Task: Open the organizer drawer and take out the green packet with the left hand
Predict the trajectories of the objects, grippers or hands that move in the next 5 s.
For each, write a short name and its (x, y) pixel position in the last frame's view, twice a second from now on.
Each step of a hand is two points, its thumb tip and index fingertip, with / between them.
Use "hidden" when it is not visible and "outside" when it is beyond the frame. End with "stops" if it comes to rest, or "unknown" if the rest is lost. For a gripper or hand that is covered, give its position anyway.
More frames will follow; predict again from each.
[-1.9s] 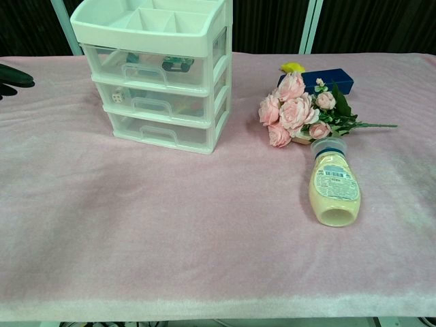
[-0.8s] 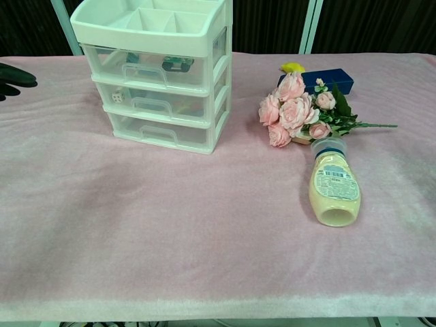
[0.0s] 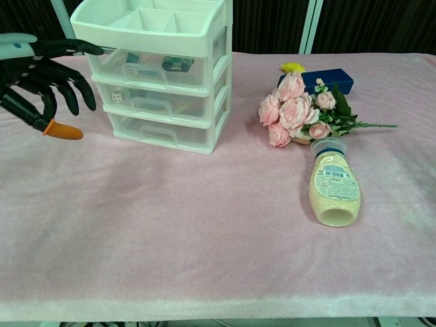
clear plastic drawer: (157, 59) (157, 59) (157, 59) (158, 58) (160, 58) (158, 60) (156, 63) (156, 63) (156, 63) (156, 63) (153, 69)
green camouflage toy tank (packet): (178, 63) (178, 63) (178, 63) (179, 62) (182, 62) (184, 66) (184, 67) (184, 67) (184, 67) (184, 67) (182, 72)
teal binder clip: (130, 58) (130, 58) (130, 58) (131, 57) (133, 58) (130, 66) (128, 69) (128, 69) (128, 69) (128, 69) (124, 74)
left robot hand: (83, 136)/(104, 52) (129, 123)/(140, 73) (150, 127)/(153, 76) (164, 123)/(166, 84) (168, 119)/(171, 82) (168, 125)/(176, 94) (150, 132)/(163, 100) (123, 119)/(141, 65) (87, 95)/(105, 36) (93, 104)/(109, 54) (98, 108)/(109, 78)

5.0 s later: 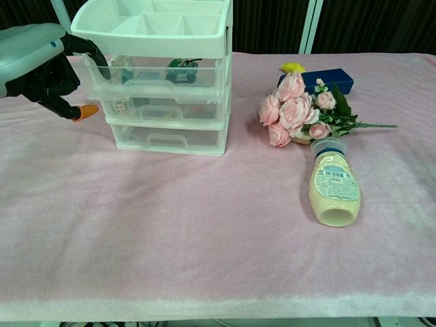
clear plastic drawer: (153, 69) (149, 76) (145, 83) (140, 94) (136, 100) (135, 102) stops
green camouflage toy tank (packet): (182, 72) (179, 78) (176, 86) (171, 96) (170, 100) (170, 102) (170, 102) (170, 102) (170, 102) (170, 102) (166, 101)
teal binder clip: (124, 74) (118, 82) (112, 90) (104, 98) (102, 105) (102, 108) stops
left robot hand: (98, 108)/(109, 78) (98, 108)/(102, 87) (90, 114)/(94, 94) (78, 124)/(82, 104) (74, 132)/(89, 81) (75, 118)/(95, 54) (90, 65)/(108, 16) (106, 79)/(135, 41) (117, 97)/(159, 64) (129, 108)/(177, 76) (136, 116)/(182, 89)

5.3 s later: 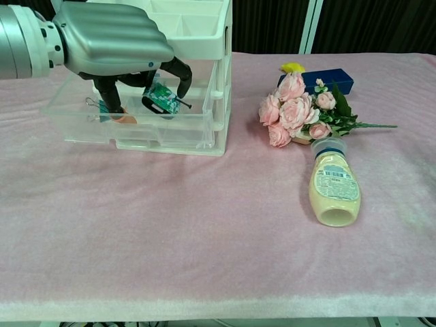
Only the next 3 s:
green camouflage toy tank (packet): (161, 101) (145, 100) (142, 70) (131, 8) hidden (10, 160) (12, 172)
left robot hand: (137, 123)/(180, 98) (143, 112)/(165, 99) (139, 83)/(162, 66) (128, 21)/(153, 0) outside (6, 147)/(14, 128) (4, 160)/(26, 110)

